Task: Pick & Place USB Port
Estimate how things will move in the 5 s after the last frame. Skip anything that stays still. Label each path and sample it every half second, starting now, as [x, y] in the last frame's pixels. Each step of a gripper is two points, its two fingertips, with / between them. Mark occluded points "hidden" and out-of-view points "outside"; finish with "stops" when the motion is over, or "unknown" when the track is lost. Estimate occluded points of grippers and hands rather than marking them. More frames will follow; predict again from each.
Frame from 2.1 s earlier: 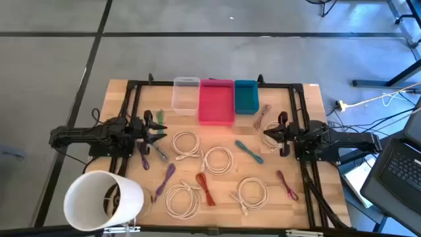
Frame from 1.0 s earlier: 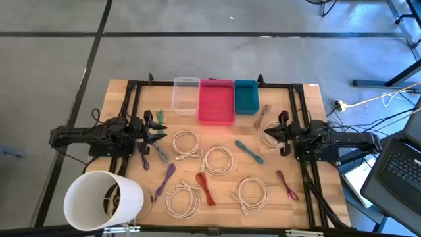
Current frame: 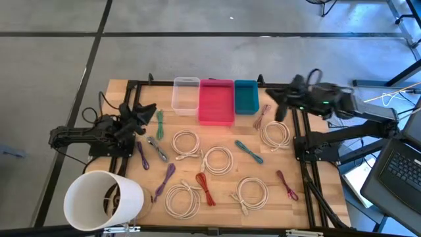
coiled white cable: [275, 136] [275, 136] [275, 136] [275, 136] [276, 136] [268, 117] [241, 87] [217, 95] [216, 102] stops
robot's left gripper: [156, 104]/[156, 107] [153, 100]/[152, 102] stops
robot's right gripper: [264, 92]/[265, 91] [289, 112]/[289, 112] [270, 128]/[273, 127] [269, 139]/[274, 136] [267, 143]/[272, 141] [267, 120]/[268, 120] [230, 94]/[230, 94] [210, 101]/[210, 101] [210, 107]/[210, 107] [211, 104]/[212, 102] [209, 100]/[212, 96]

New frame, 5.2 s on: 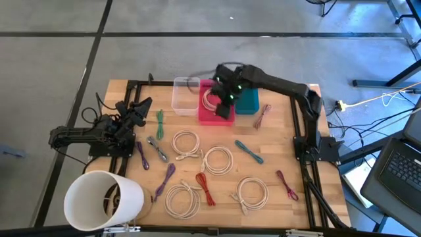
coiled white cable: [218, 161] [218, 161] [218, 161] [217, 163] [207, 144] [211, 110] [215, 93] [218, 99] stops
robot's right gripper: [218, 117]/[220, 112] [218, 146]/[219, 140] [221, 151]/[223, 145] [221, 150]/[222, 149] [211, 124]/[211, 124] [222, 67]/[222, 66] [221, 86]/[221, 85] [225, 90]/[225, 89] [221, 86]/[225, 81] [227, 120]/[229, 114] [250, 163]/[254, 157]

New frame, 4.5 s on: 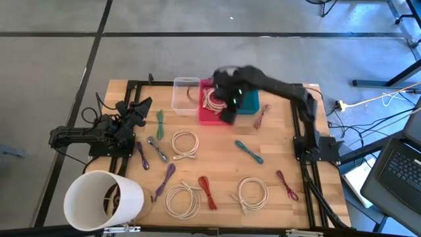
coiled white cable: [251, 194] [251, 194] [251, 194] [252, 193] [246, 173] [230, 124] [213, 75] [215, 84] [216, 92] [217, 99] [217, 99]
robot's right gripper: [227, 120]/[229, 114] [250, 163]/[254, 157] [257, 181]/[259, 175] [258, 183]/[260, 177] [255, 182]/[256, 180] [228, 124]/[229, 123] [222, 68]/[223, 68] [224, 88]/[225, 87] [226, 92]/[227, 91] [224, 83]/[230, 77] [237, 99]/[244, 93]

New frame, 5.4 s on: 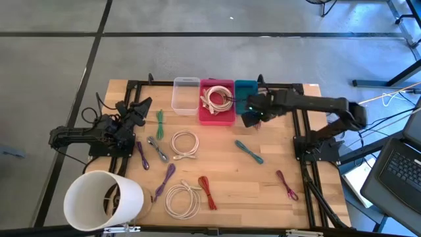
light pink cable: [262, 117] [262, 117] [262, 117] [262, 105] [256, 86] [246, 88] [243, 95] [243, 96] stops
robot's right gripper: [254, 120]/[261, 118] [255, 123]/[262, 123] [255, 125]/[261, 125] [264, 124]/[265, 124] [255, 91]/[256, 90] [248, 101]/[249, 100] [246, 104]/[247, 104] [244, 105]/[245, 105] [241, 104]/[242, 104] [236, 103]/[240, 102] [243, 99]/[250, 95]

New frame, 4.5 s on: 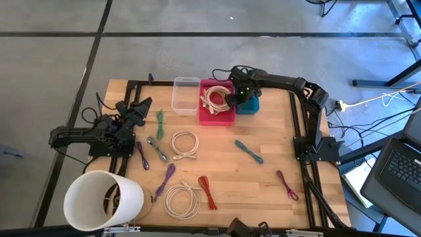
teal cable: [249, 152] [249, 152] [249, 152] [249, 152] [249, 152] [249, 153] [245, 153] [243, 145] [232, 134] [215, 122] [200, 115]
robot's left gripper: [151, 98]/[152, 100] [151, 98]/[152, 99] [151, 98]/[152, 100] [151, 98]/[152, 100] [151, 98]/[152, 99] [155, 102]/[154, 104] [155, 102]/[154, 104] [157, 106]/[155, 108] [152, 104]/[150, 108] [170, 99]/[171, 105] [186, 104]/[184, 111]
robot's right gripper: [236, 103]/[240, 102] [243, 99]/[250, 95] [258, 131]/[266, 126] [255, 155]/[262, 150] [252, 158]/[258, 153] [249, 153]/[251, 151] [243, 155]/[244, 153] [243, 147]/[243, 147] [244, 130]/[244, 130] [215, 125]/[215, 125] [200, 113]/[200, 113]

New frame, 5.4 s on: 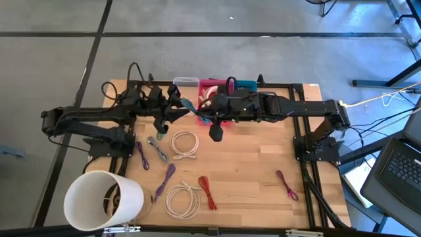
teal cable: [195, 111] [195, 110] [190, 102] [185, 94] [188, 79] [189, 75] [185, 88] [185, 93] [185, 98] stops
robot's left gripper: [193, 103]/[191, 110] [200, 106]/[199, 107] [196, 100]/[196, 101] [189, 88]/[189, 89] [199, 73]/[200, 74] [194, 64]/[195, 65] [187, 82]/[187, 82] [184, 92]/[185, 92] [186, 98]/[187, 99] [182, 97]/[190, 98] [183, 76]/[192, 77]
robot's right gripper: [197, 112]/[197, 112] [197, 110]/[197, 110] [215, 98]/[219, 89] [249, 93]/[259, 82] [262, 85]/[272, 75] [278, 83]/[289, 74] [271, 91]/[281, 81] stops

